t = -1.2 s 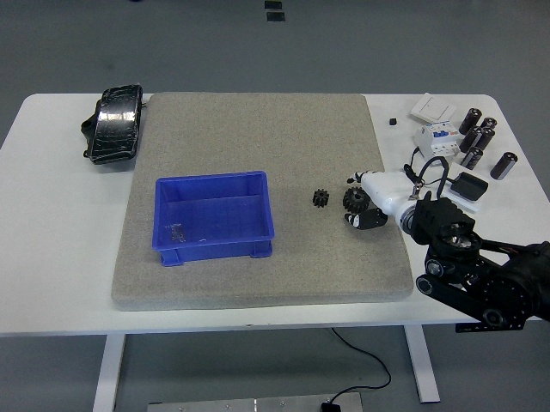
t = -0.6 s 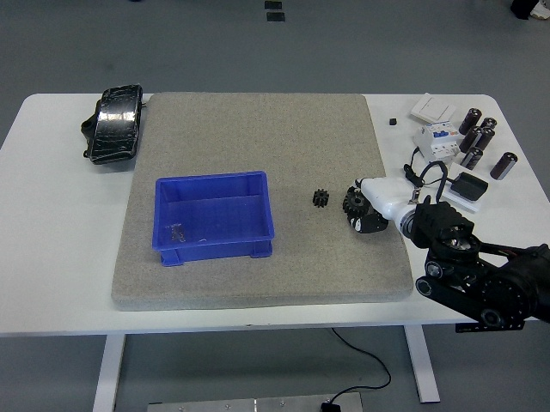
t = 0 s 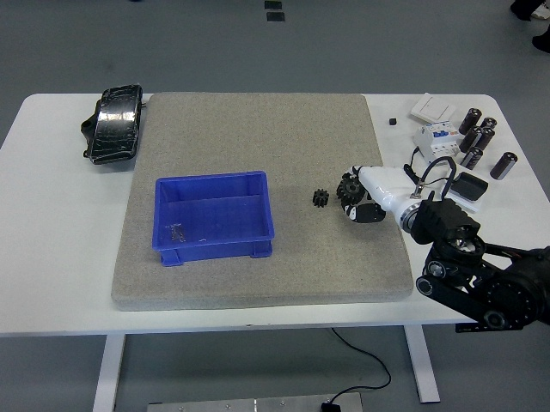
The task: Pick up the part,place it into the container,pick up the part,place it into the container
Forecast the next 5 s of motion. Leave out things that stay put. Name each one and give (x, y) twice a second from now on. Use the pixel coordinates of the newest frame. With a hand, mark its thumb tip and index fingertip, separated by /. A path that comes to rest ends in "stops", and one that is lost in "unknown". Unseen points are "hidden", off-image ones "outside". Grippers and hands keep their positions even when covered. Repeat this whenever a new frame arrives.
large black gear: (350, 191) (275, 154) (245, 181) (236, 214) (226, 229) (208, 233) stops
white and black robot hand: (346, 207)/(345, 177) (269, 175)/(268, 136) (241, 203)/(235, 163) (233, 228)/(224, 187) (241, 209)/(240, 160) (285, 175)/(297, 126) (308, 199)/(316, 156) (311, 215)/(316, 182) (310, 217)/(314, 189) (317, 214)/(314, 192) (316, 203)/(312, 182)

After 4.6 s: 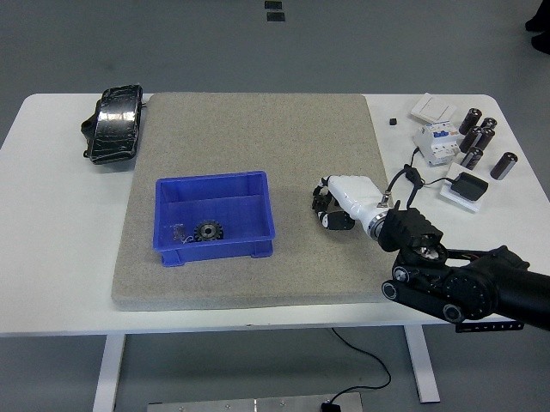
small black gear: (321, 203) (317, 190) (255, 188) (224, 235) stops
white and black robot hand: (319, 213)/(315, 192) (315, 200)/(311, 179) (256, 201)/(246, 176) (229, 220)/(222, 198) (240, 189)/(235, 166) (325, 142)/(327, 121) (363, 149)/(366, 133) (382, 167)/(380, 145) (402, 179)/(394, 154) (415, 174)/(407, 148) (426, 166)/(417, 141)

